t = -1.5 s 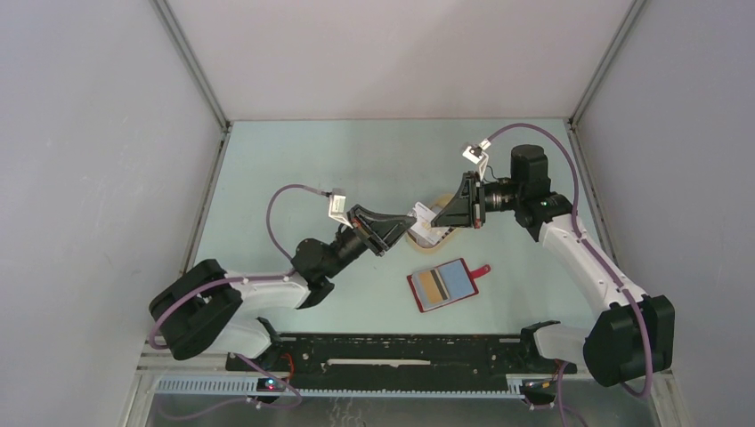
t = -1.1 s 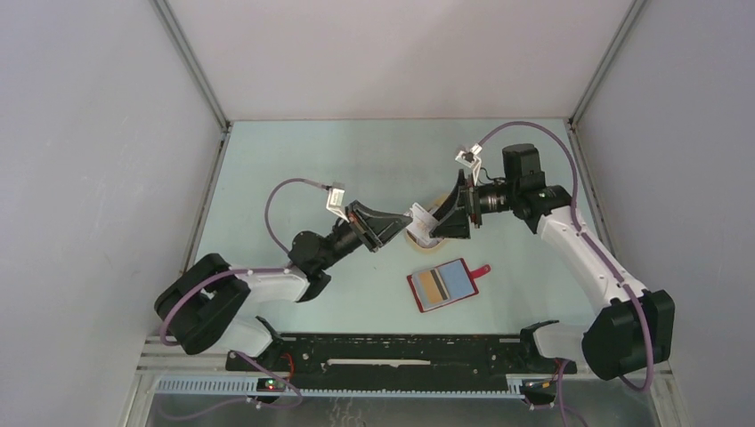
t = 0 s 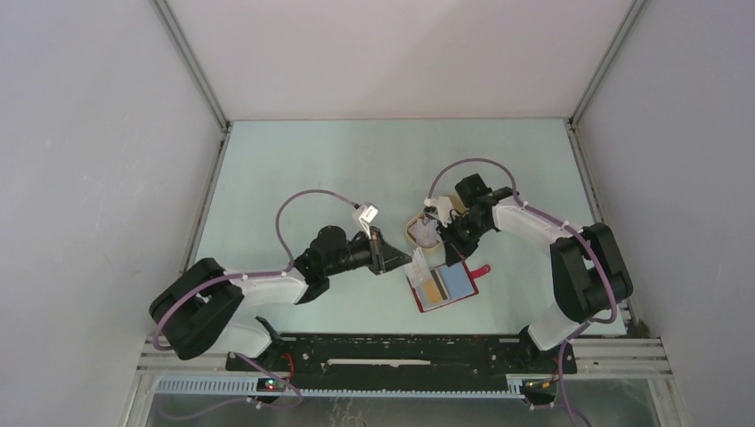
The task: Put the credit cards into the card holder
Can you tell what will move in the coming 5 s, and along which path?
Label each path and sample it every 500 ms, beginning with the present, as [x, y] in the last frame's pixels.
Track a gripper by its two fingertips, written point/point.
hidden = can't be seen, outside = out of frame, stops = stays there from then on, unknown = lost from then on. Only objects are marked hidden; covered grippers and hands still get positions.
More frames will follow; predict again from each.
white credit card: [418, 268] [410, 274] [403, 280] [393, 280] [382, 280] [388, 281] [395, 283] [407, 277] stops
red card holder: [444, 284] [437, 290] [430, 296] [428, 295] [426, 294] [423, 290] [421, 284] stops
robot's left gripper: [411, 258]/[411, 258] [401, 263]/[401, 263] [393, 272]/[393, 272] [384, 273]/[384, 273] [373, 272]/[373, 272] [373, 273]/[373, 273] [382, 276]/[382, 276] [403, 268]/[403, 268] stops
robot's right gripper: [448, 264]/[448, 264] [444, 275]/[444, 275] [423, 290]/[423, 290] [437, 268]/[437, 268] [437, 314]/[437, 314] [424, 309]/[424, 309] [430, 274]/[430, 273] [438, 271]/[439, 270] [442, 259]/[442, 258] [431, 244]/[431, 243] [434, 245]/[435, 244]

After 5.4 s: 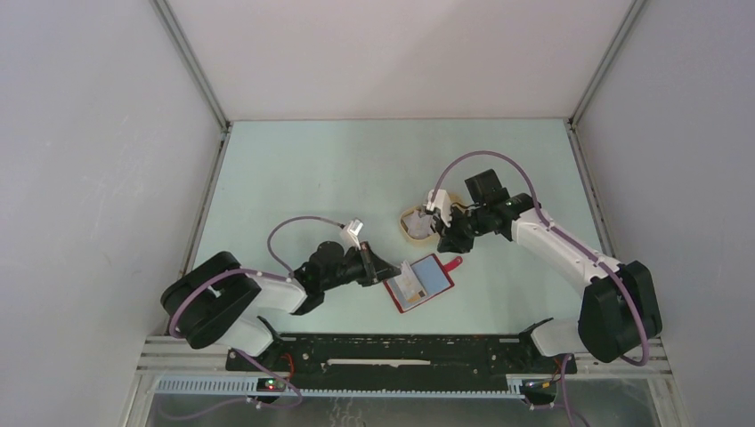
white credit card: [408, 280] [410, 283] [411, 281] [412, 281] [413, 282] [413, 282] [414, 283] [414, 283] [414, 282] [407, 275] [392, 282]
robot's left gripper: [400, 271]/[400, 271] [401, 273]/[401, 273] [401, 274]/[401, 274] [403, 273]/[403, 273] [401, 276]/[401, 276] [403, 275]/[403, 275] [405, 276]/[405, 276] [405, 276]/[405, 276] [404, 274]/[404, 274] [397, 265]/[397, 265] [375, 274]/[375, 274]
robot's right gripper: [438, 249]/[438, 248] [435, 253]/[435, 252] [433, 255]/[434, 253] [433, 255]/[433, 253] [432, 255]/[432, 254] [432, 255]/[432, 253] [432, 255]/[432, 253] [431, 255]/[431, 254] [431, 255]/[431, 254] [435, 278]/[435, 276] [426, 288]/[426, 288]

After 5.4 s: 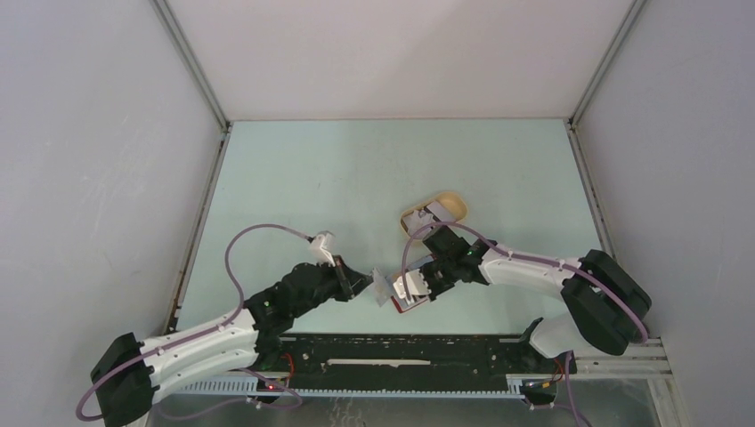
white credit card: [381, 287] [387, 285] [397, 283] [405, 282] stops
robot's left gripper: [371, 278]/[371, 278] [375, 278]/[375, 278] [389, 277]/[389, 277] [397, 273]/[397, 273] stops
robot's right gripper: [423, 286]/[423, 286] [417, 286]/[416, 286] [431, 274]/[431, 272] stops

